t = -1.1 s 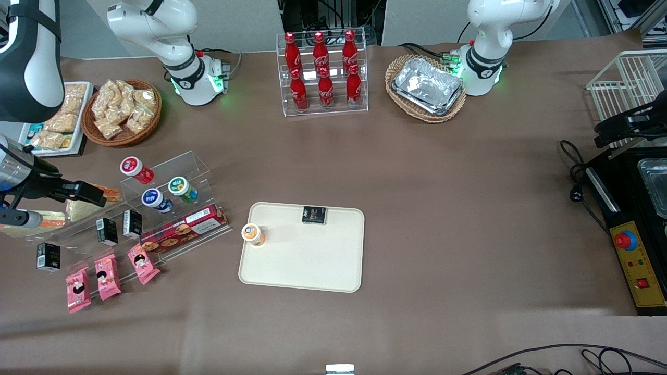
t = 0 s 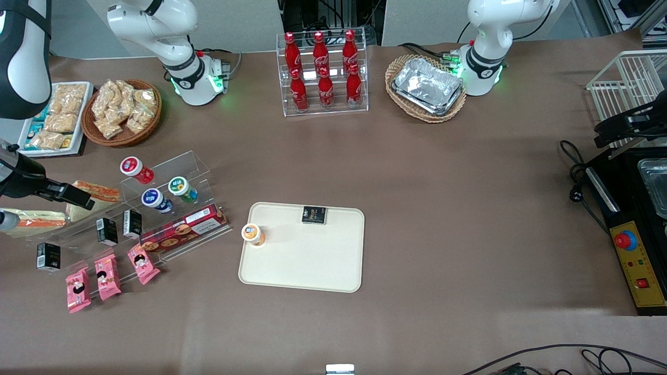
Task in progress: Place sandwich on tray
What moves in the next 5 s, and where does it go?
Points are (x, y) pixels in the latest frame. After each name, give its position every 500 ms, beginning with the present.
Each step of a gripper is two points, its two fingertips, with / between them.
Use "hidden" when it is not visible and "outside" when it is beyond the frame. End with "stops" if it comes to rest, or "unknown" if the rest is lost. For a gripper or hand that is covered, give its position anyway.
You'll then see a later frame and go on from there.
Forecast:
wrapped sandwich: (29, 222) (29, 222) (29, 222) (29, 222) (29, 222) (30, 222) (30, 223) (20, 228) (75, 244) (194, 252) (247, 257)
gripper: (58, 198)/(92, 206) (35, 189)/(58, 212) outside (4, 183)/outside (15, 192)/(6, 223) (28, 201)/(20, 230) (29, 216)/(25, 229) (11, 226)/(9, 233) (69, 241)/(67, 248) (185, 248)/(183, 256) (265, 254)/(264, 260)

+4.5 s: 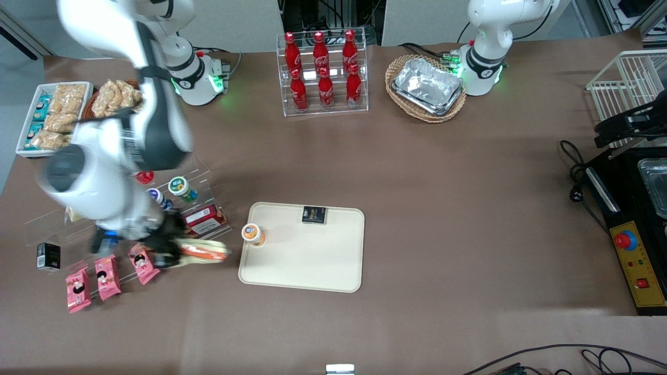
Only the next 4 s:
wrapped sandwich: (198, 252) (249, 257) (289, 262) (292, 268) stops
gripper: (188, 249)/(187, 256) (267, 254)/(266, 260) (285, 258)/(284, 264) (290, 262)/(288, 272) (292, 256)/(287, 283) (271, 243)/(270, 274) (179, 233)/(184, 267) (80, 217)/(101, 239) (28, 189)/(62, 197)

